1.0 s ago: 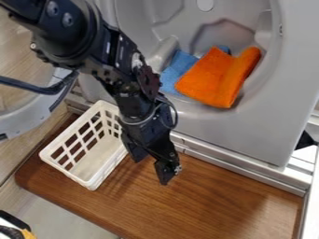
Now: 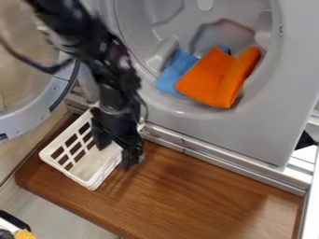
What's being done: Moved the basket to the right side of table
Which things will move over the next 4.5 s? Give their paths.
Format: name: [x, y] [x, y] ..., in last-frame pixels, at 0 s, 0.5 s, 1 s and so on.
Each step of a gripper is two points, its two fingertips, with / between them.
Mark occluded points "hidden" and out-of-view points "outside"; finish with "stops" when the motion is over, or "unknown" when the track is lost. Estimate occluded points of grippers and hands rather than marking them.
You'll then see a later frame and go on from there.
white plastic basket: [93, 145] [93, 145] [92, 145] [105, 144] [139, 157] [176, 180] [206, 194] [235, 209] [245, 213] [245, 213]
black robot gripper: [101, 149]/[124, 168] [103, 153]/[122, 168] [106, 157]/[114, 166] [120, 151]/[128, 160] [158, 164]/[168, 173] [198, 193]/[212, 201] [224, 209]/[243, 218] [251, 225]/[274, 236] [248, 221]/[289, 236] [245, 205]/[292, 230]

